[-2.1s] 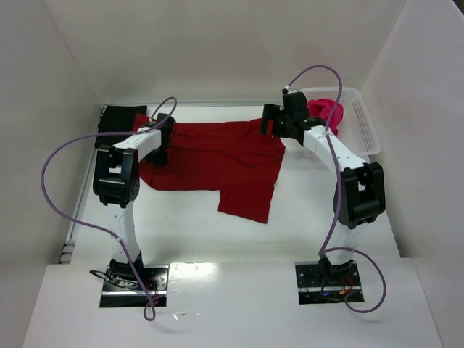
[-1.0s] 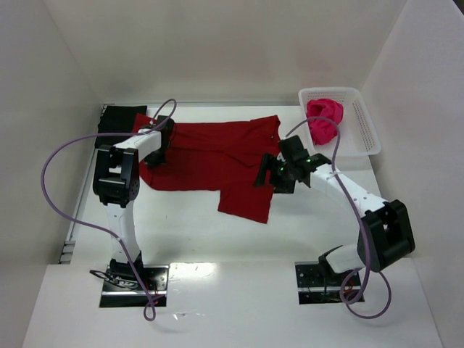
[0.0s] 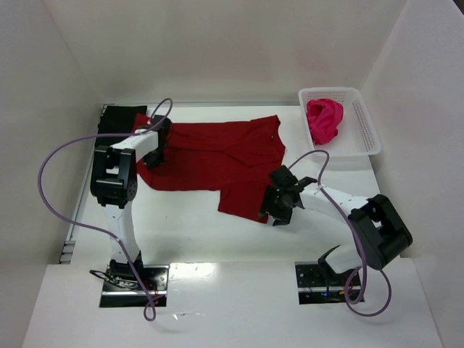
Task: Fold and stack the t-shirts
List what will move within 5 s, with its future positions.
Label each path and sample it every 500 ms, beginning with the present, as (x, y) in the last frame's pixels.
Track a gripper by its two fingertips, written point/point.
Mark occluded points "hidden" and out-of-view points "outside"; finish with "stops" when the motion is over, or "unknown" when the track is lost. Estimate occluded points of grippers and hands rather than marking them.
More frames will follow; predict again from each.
dark red t-shirt: (215, 159) (215, 159) (214, 158) (213, 154) (209, 146) (208, 144) (207, 141) (207, 141) (206, 144) (206, 153) (206, 161)
robot's left gripper: (149, 168)/(149, 168) (148, 168)/(148, 168) (146, 167)/(146, 167) (128, 158)/(128, 158) (122, 153)/(122, 153) (125, 146)/(125, 146) (126, 136)/(126, 136) (124, 146)/(124, 146) (116, 156)/(116, 156) (111, 159)/(111, 159) (112, 165)/(112, 165)
robot's right gripper: (258, 217)/(273, 224) (264, 217)/(265, 218) (264, 205)/(264, 205) (269, 182)/(269, 182) (280, 157)/(280, 157) (271, 140)/(271, 140) (271, 129)/(271, 129) (274, 132)/(274, 132) (284, 146)/(284, 146) (287, 170)/(287, 170) (287, 175)/(287, 175)

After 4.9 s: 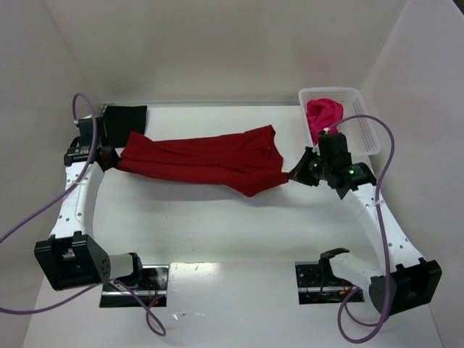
robot's left gripper: (110, 163)/(110, 163) (116, 171)/(116, 171) (119, 162)/(119, 162) (116, 162)/(125, 158) (112, 152)/(134, 144) (136, 156)/(158, 150) (153, 161)/(174, 158) stops
robot's right gripper: (288, 175)/(288, 175) (283, 167)/(283, 167) (277, 151)/(277, 151) (273, 151)/(273, 151) (267, 137)/(267, 137) (262, 143)/(262, 143) (260, 135)/(263, 138) (257, 141)/(270, 148) (229, 166)/(240, 169) (237, 164)/(248, 168) (240, 170)/(243, 171)

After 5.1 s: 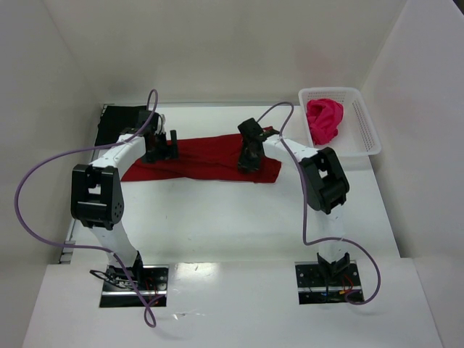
dark red t-shirt: (204, 158) (204, 158) (204, 158) (204, 158) (204, 158) (204, 156) (204, 155) (205, 152) (207, 159) (212, 174) (212, 177)
robot's left gripper: (156, 162)/(177, 159) (155, 162)/(177, 159) (155, 162)/(176, 159) (155, 162)/(176, 159) (146, 159)/(168, 156) (137, 160)/(150, 157) (145, 159)/(155, 157) (154, 162)/(154, 162) (171, 180)/(171, 180) (189, 209)/(189, 209) (185, 186)/(196, 187)
robot's right gripper: (239, 169)/(244, 171) (237, 156)/(237, 156) (234, 141)/(240, 143) (231, 138)/(251, 144) (254, 148)/(254, 148) (258, 163)/(258, 163) (258, 162)/(258, 162) (265, 144)/(265, 144) (257, 136)/(257, 136) (251, 126)/(251, 126) (258, 116)/(259, 116)

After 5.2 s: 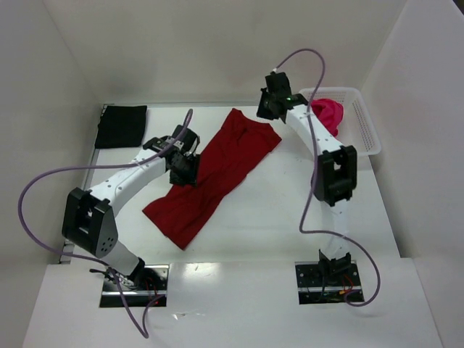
dark red t-shirt: (212, 178) (212, 178) (212, 178) (219, 181) (226, 184) (232, 183) stops
robot's left gripper: (185, 186)/(196, 186) (186, 191)/(186, 191) (192, 206)/(192, 206) (198, 213)/(198, 213) (228, 221)/(228, 221) (231, 203)/(237, 205) (209, 197)/(227, 202) (201, 215)/(221, 217) (199, 222)/(220, 221) (195, 228)/(216, 225) (195, 229)/(216, 226)
robot's right gripper: (258, 116)/(259, 116) (253, 145)/(253, 145) (250, 147)/(250, 147) (244, 136)/(244, 136) (233, 129)/(233, 129) (237, 126)/(237, 126) (252, 144)/(253, 144) (251, 178)/(269, 182) (244, 223)/(258, 225) (257, 242)/(268, 246) (248, 241)/(259, 245)

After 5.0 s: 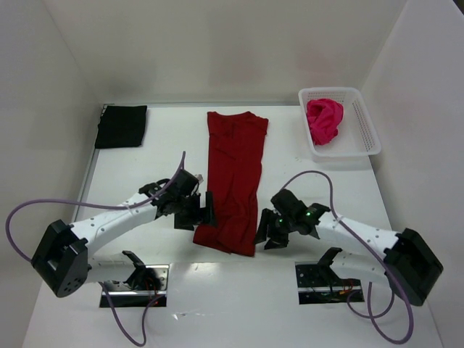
robot's left gripper: (195, 229)/(216, 226) (195, 228)/(216, 226) (195, 227)/(217, 225) (195, 228)/(216, 227) (210, 200)/(231, 198) (227, 185)/(244, 184) (234, 189)/(247, 187) (235, 188)/(248, 186) stops
robot's right gripper: (253, 243)/(264, 247) (245, 249)/(256, 251) (250, 247)/(250, 247) (261, 258)/(266, 259) (244, 230)/(266, 234) (242, 226)/(257, 227) (240, 228)/(252, 229) (233, 239)/(247, 239) (230, 239)/(237, 239) (232, 243)/(232, 243) (226, 251)/(247, 248)

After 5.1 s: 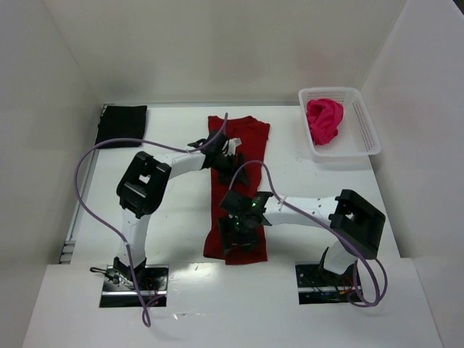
robot's left gripper: (237, 186)/(248, 184) (214, 165)/(229, 163) (210, 161)/(219, 160) (200, 134)/(214, 131) (203, 121)/(218, 119) (205, 128)/(219, 126) (209, 128)/(218, 126) (210, 124)/(210, 124) (198, 119)/(212, 117) (188, 122)/(207, 120) (197, 202)/(214, 200)
robot's right gripper: (224, 254)/(243, 251) (256, 197)/(270, 202) (266, 177)/(267, 177) (259, 129)/(272, 134) (260, 132)/(275, 136) (257, 124)/(271, 128) (260, 125)/(264, 126) (259, 119)/(259, 119) (249, 113)/(266, 117) (258, 112)/(279, 116) (259, 191)/(279, 196)

